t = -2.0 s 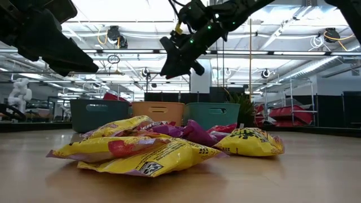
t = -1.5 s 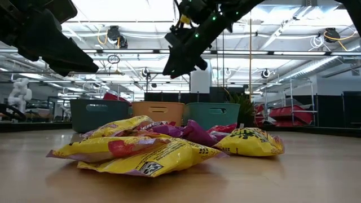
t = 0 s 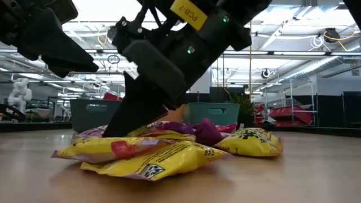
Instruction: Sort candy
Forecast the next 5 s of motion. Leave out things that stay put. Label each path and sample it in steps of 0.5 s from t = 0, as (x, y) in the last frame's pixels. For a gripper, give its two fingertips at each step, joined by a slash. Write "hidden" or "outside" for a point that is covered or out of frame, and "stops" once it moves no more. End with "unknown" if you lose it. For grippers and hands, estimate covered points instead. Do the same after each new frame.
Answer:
yellow candy bag: (136, 131) (135, 99) (133, 67) (116, 58) hidden hidden hidden hidden hidden hidden hidden
yellow Sour Patch bag: (249, 143) (257, 143) (264, 143) (267, 143) stops
purple candy bag: (193, 133) (199, 133) (205, 134) stops
robot's right gripper: (116, 145)/(124, 142) (134, 122)/(134, 122) (135, 48)/(135, 48) (116, 54)/(116, 54) (99, 80)/(100, 80) (101, 82)/(108, 85) (137, 84)/(141, 86) (193, 69)/(197, 75) (246, 107)/(247, 112) (253, 119)/(254, 122) (249, 140)/(251, 143)

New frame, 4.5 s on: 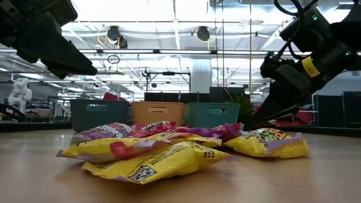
purple candy bag: (248, 135) (248, 135) (252, 129) (247, 121) (229, 111) (212, 100) hidden hidden hidden hidden hidden
red candy bag: (123, 131) (123, 131) (123, 131) (123, 131) (123, 131) (123, 131) (123, 131) (123, 131) (122, 131) (114, 129) (116, 118)
robot's left gripper: (95, 73)/(89, 65) (95, 73)/(89, 67) (95, 73)/(89, 66) (95, 73)/(89, 66) (96, 72)/(90, 65) (104, 75)/(99, 64) (109, 75)/(106, 61) (121, 72)/(117, 65) (119, 122)/(116, 124) (113, 140)/(110, 141) (121, 101)/(121, 101)
robot's right gripper: (253, 119)/(254, 122) (249, 140)/(251, 143) (255, 147)/(255, 147) (238, 91)/(238, 91) (209, 74)/(209, 74) (212, 97)/(213, 97) (208, 85)/(215, 88) (205, 73)/(211, 81) (203, 59)/(207, 71) (203, 42)/(205, 57) (209, 47)/(212, 61)

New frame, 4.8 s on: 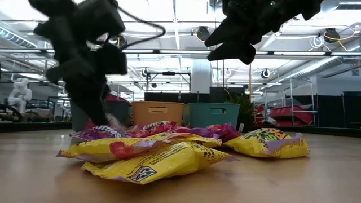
red candy bag: (105, 123) (132, 109) (152, 100) hidden hidden hidden hidden hidden hidden hidden hidden
red Skittles bag: (152, 129) (152, 129) (152, 129) (152, 129) (152, 129) (152, 129) (152, 129) (152, 129) (151, 132) (153, 114) (156, 89)
red candy bag: (176, 132) (176, 132) (176, 132) (176, 132) (176, 132) (176, 132) (176, 132) (176, 132) (178, 131) (179, 112) (179, 89)
robot's left gripper: (106, 127)/(105, 127) (151, 80)/(151, 80) (151, 99)/(155, 97) (152, 99)/(157, 96) (152, 99)/(158, 96) (160, 95)/(164, 93) (166, 88)/(169, 84) (161, 108)/(161, 107) (156, 149)/(156, 151) (157, 119)/(157, 119) (162, 91)/(162, 91)
robot's right gripper: (206, 45)/(208, 58) (211, 48)/(214, 62) (220, 48)/(221, 62) stops

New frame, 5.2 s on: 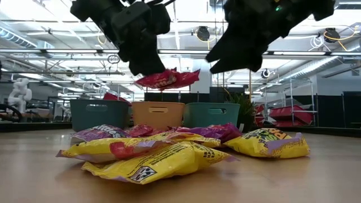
red Skittles bag: (157, 80) (157, 79) (157, 79) (159, 83) (162, 88) (165, 93) (171, 104) (177, 117) (182, 128) (178, 124) (176, 94)
red candy bag: (179, 80) (180, 79) (180, 79) (178, 92) (177, 108) (175, 124) (174, 129) stops
robot's left gripper: (168, 84)/(168, 84) (169, 83)/(169, 83) (168, 84)/(169, 83) (168, 84)/(168, 83) (167, 84)/(167, 83) (166, 86)/(166, 84) (167, 87)/(168, 85) (167, 90)/(168, 90) (179, 123)/(182, 123) (176, 131)/(176, 131) (175, 80)/(175, 80)
robot's right gripper: (207, 60)/(211, 71) (200, 64)/(205, 74) stops

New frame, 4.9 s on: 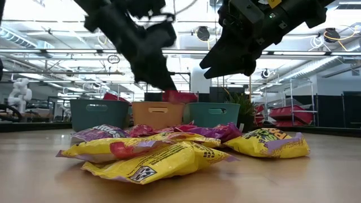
red Skittles bag: (179, 97) (162, 81) hidden hidden hidden hidden hidden hidden hidden hidden hidden
purple candy bag: (223, 133) (223, 133) (223, 133) (223, 133) (223, 123) (223, 100) (222, 76) (220, 75) (216, 90) (212, 99) hidden
robot's left gripper: (176, 94)/(176, 94) (160, 80)/(160, 80) (155, 91)/(157, 89) (152, 82)/(153, 80) (127, 68)/(128, 64) (116, 67)/(115, 63) stops
robot's right gripper: (202, 66)/(206, 76) (201, 66)/(205, 76) (202, 66)/(206, 76) (220, 90)/(224, 97) (245, 102)/(243, 106) (243, 156)/(240, 150) (245, 110)/(245, 110) (215, 72)/(215, 72) (218, 98)/(218, 98) (214, 95)/(216, 96) (208, 92)/(216, 96)

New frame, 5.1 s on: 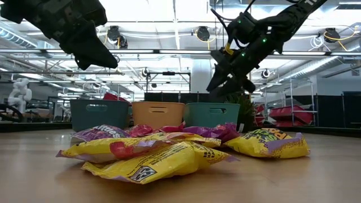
red candy bag: (221, 130) (221, 130) (221, 130) (219, 126) (208, 105) (196, 84) (182, 72) (160, 94) hidden hidden hidden
robot's right gripper: (207, 91)/(215, 97) (205, 89)/(212, 95) (197, 74)/(201, 83) (222, 97)/(228, 103) (212, 140)/(220, 141) (219, 115)/(219, 116) (181, 68)/(181, 68) (160, 93)/(164, 94) (158, 91)/(168, 94) (168, 85)/(178, 88) (205, 50)/(212, 60)

